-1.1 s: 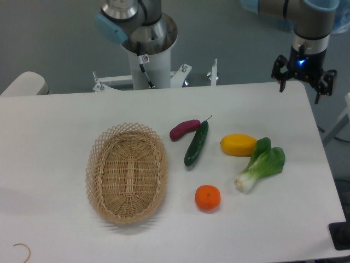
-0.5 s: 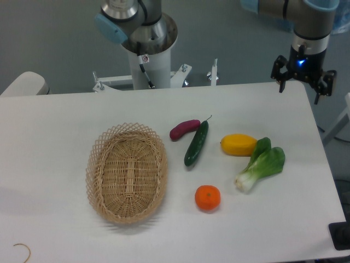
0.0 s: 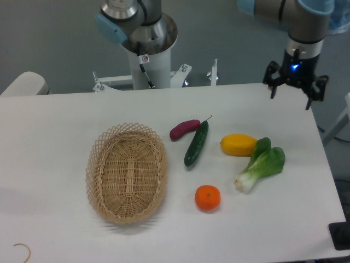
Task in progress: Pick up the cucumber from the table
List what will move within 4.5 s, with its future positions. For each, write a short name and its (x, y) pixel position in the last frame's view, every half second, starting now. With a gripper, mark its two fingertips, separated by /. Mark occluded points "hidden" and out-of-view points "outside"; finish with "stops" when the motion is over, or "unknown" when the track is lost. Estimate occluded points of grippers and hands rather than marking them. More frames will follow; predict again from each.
dark green cucumber: (197, 144) (197, 144) (197, 144) (197, 144) (197, 144) (197, 144) (198, 145) (216, 146) (263, 137) (297, 122)
gripper: (309, 106)/(276, 96) (256, 123)/(227, 110) (227, 133)/(200, 121) (215, 144)/(191, 131) (210, 151)/(187, 137) (211, 155)/(188, 141) (207, 153)/(191, 144) (204, 152)/(202, 151) (256, 143)/(254, 143) (309, 118)/(306, 117)

